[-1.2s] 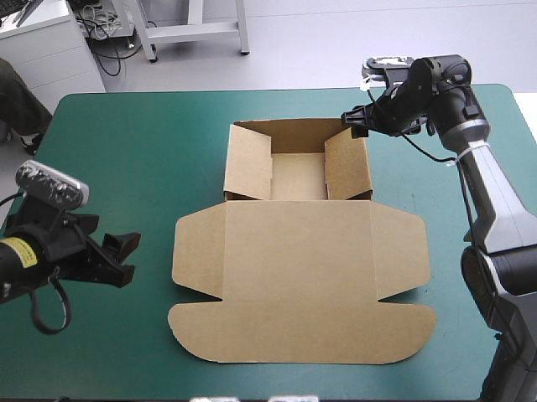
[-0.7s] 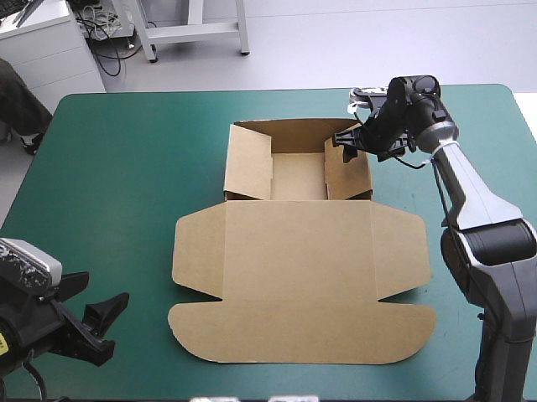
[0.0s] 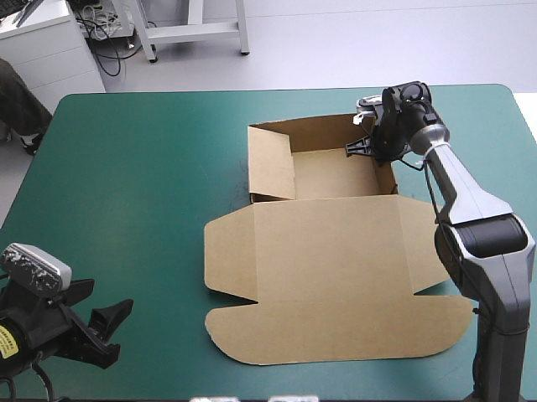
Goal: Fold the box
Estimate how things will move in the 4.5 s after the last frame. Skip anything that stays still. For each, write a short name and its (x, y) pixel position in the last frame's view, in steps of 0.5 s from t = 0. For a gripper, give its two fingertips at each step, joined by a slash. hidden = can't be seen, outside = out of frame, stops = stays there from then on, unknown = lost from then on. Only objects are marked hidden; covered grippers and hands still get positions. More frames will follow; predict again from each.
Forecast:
brown cardboard box: (331, 242) (385, 235) (439, 229) (453, 227) stops
left gripper: (93, 281)/(132, 301) (93, 281)/(132, 302) (94, 281)/(132, 302) (93, 281)/(131, 302) (92, 281)/(130, 301) (79, 267)/(120, 286) (63, 253)/(107, 270) (79, 251)/(113, 263) (106, 269)/(136, 280) (113, 298)/(141, 310)
right gripper: (373, 168)/(391, 166) (441, 166)/(456, 166) (509, 165)/(520, 166) (520, 156)/(535, 158) (508, 146)/(535, 148) (454, 113)/(475, 117) (384, 106)/(401, 127) (365, 186)/(394, 175) (401, 274)/(429, 256) (416, 322)/(426, 315)

